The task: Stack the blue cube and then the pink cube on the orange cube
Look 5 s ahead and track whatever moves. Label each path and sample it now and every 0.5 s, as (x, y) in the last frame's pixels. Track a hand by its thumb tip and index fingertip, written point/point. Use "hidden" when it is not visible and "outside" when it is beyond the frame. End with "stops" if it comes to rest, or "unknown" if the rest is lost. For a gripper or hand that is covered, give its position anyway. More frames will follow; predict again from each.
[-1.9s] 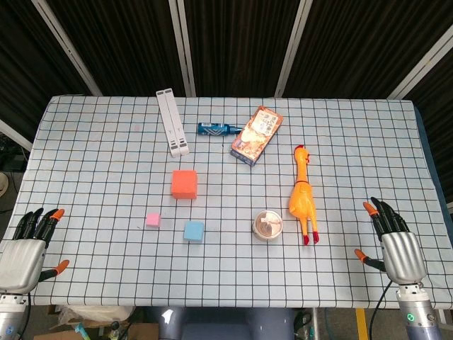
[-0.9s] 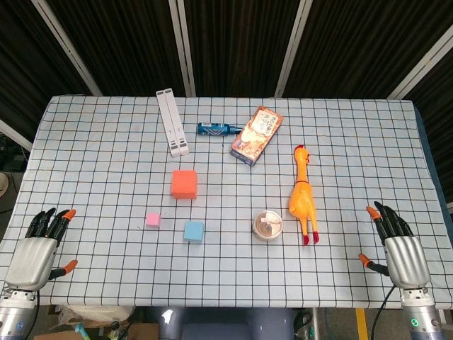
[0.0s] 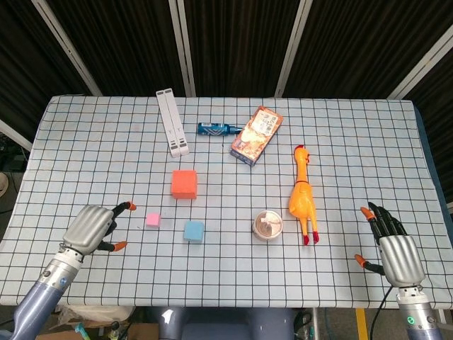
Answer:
blue cube: (193, 232) (193, 232) (193, 232) (193, 232) (193, 232) (193, 232) (193, 232) (193, 232) (193, 233) (193, 232) (188, 220)
left hand: (126, 244)/(135, 208) (156, 244)/(166, 210) (175, 243)/(183, 214) (181, 241)/(189, 215) (185, 241)/(193, 216) (188, 242)/(193, 217) (189, 241)/(193, 217) (191, 241)/(195, 218) (192, 241)/(196, 220) (191, 240)/(196, 220) (186, 229)/(189, 209)

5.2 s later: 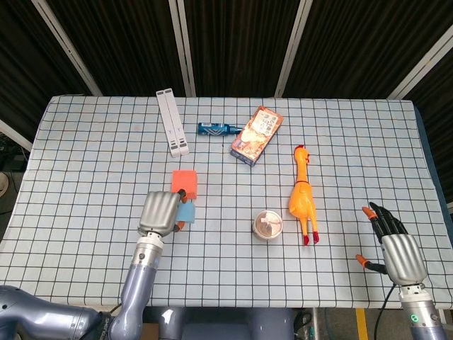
blue cube: (185, 212) (172, 192) (166, 180) (173, 179) (177, 177) stops
left hand: (183, 222)/(184, 202) (170, 200)/(170, 180) (166, 189)/(164, 169) (172, 187)/(171, 167) (175, 186)/(178, 166) stops

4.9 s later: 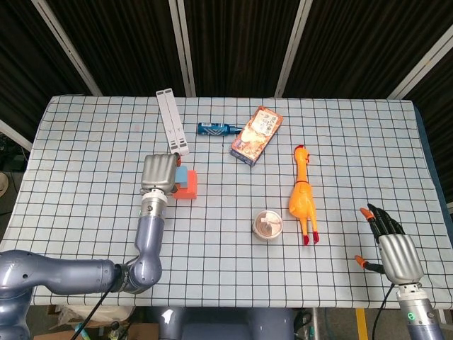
left hand: (178, 184)/(179, 166) (178, 184)/(179, 165) (178, 185)/(180, 164) (175, 183)/(177, 160) (138, 193)/(138, 167) (125, 228)/(128, 209) (137, 229)/(141, 209) (145, 227)/(149, 209) (150, 228)/(154, 212) stops

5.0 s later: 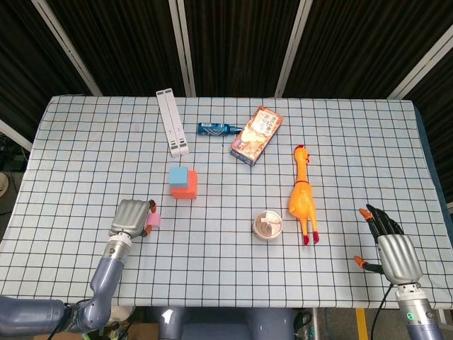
pink cube: (153, 220) (153, 220) (153, 220) (153, 220) (153, 219) (154, 214) (160, 195) (167, 178) (173, 172) stops
left hand: (150, 226)/(154, 212) (150, 225)/(153, 212) (150, 225)/(153, 212) (150, 226)/(154, 211) (150, 225)/(154, 212) (151, 220)/(154, 207) (157, 201)/(160, 187) (165, 184)/(166, 169) (171, 179)/(172, 164) stops

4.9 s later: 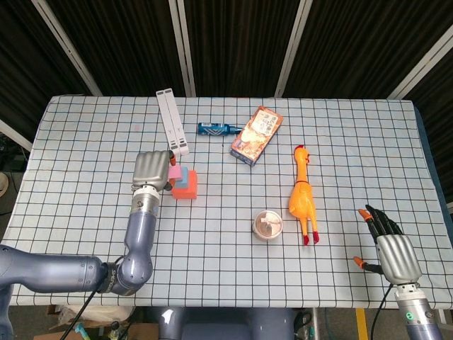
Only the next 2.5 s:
left hand: (173, 179)/(173, 165) (173, 178)/(173, 164) (173, 178)/(174, 164) (173, 178)/(174, 159) (165, 176)/(166, 152) (154, 173)/(155, 147)

